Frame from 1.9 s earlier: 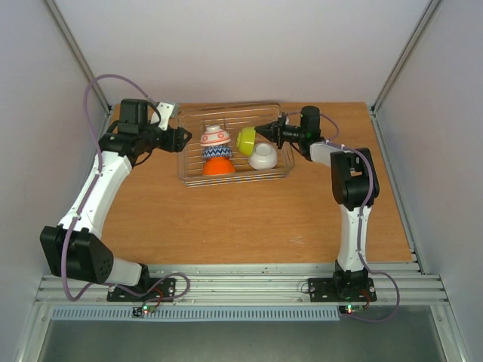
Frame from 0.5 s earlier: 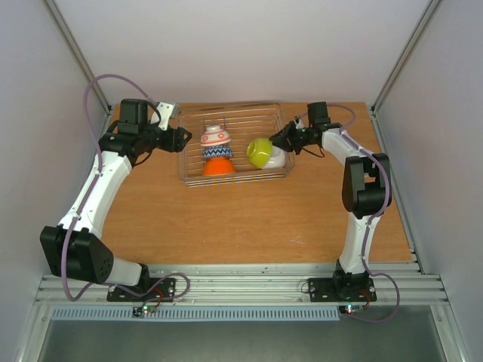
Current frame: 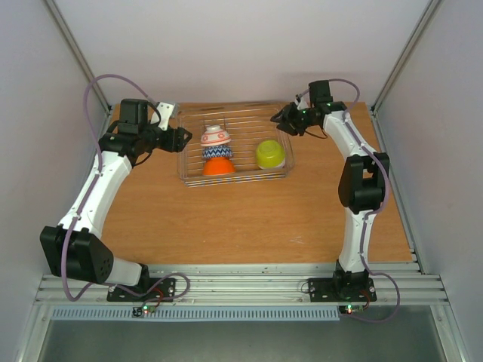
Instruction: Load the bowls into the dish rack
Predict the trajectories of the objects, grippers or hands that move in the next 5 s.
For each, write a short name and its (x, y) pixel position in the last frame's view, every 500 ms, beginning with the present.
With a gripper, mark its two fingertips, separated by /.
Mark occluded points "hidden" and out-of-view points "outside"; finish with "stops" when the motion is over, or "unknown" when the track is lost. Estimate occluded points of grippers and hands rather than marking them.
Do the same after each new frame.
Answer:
robot's right gripper: (269, 114)/(275, 117) (275, 147)/(275, 147) (269, 153)/(269, 153) (269, 154)/(269, 153) (266, 139)/(267, 139) (264, 137)/(271, 134) (256, 136)/(271, 126) (255, 139)/(269, 127) (253, 139)/(268, 127) (254, 137)/(266, 128) (255, 136)/(265, 128)

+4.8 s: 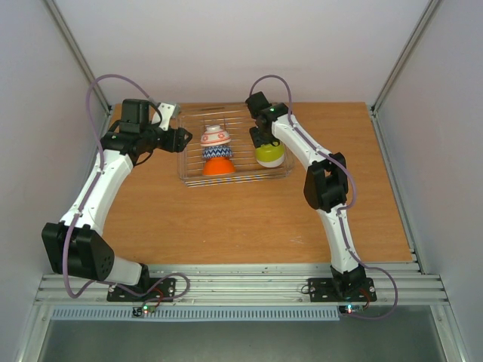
robot's right gripper: (254, 137)/(266, 127) (259, 131)/(262, 129) (261, 133)/(263, 132) (256, 138)/(259, 136) (255, 138)/(258, 136) (255, 139)/(257, 137) (254, 141)/(256, 139) (255, 140)/(255, 140) (255, 137)/(255, 137) (254, 134)/(257, 131) (250, 149)/(269, 133)

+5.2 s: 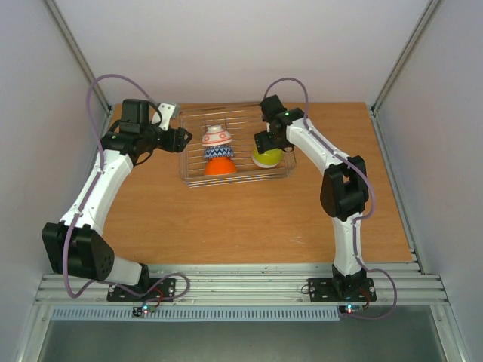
robot's right gripper: (256, 145)/(276, 131) (252, 142)/(272, 128) (253, 145)/(272, 131) (253, 144)/(270, 132) (258, 138)/(262, 134) (258, 140)/(268, 133) (251, 150)/(263, 135) (247, 146)/(259, 128) (252, 155)/(263, 136) (255, 155)/(265, 136) (258, 148)/(264, 135)

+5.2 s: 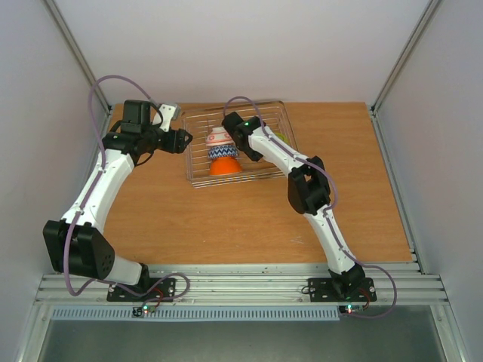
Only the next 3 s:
lime green bowl: (274, 145) (276, 139) (271, 130) (264, 123) (263, 129) (265, 131) hidden
robot's right gripper: (258, 148)/(264, 135) (259, 145)/(266, 132) (257, 128)/(264, 114) (245, 128)/(252, 115) (248, 134)/(254, 121) (243, 141)/(255, 120) (242, 133)/(261, 112)

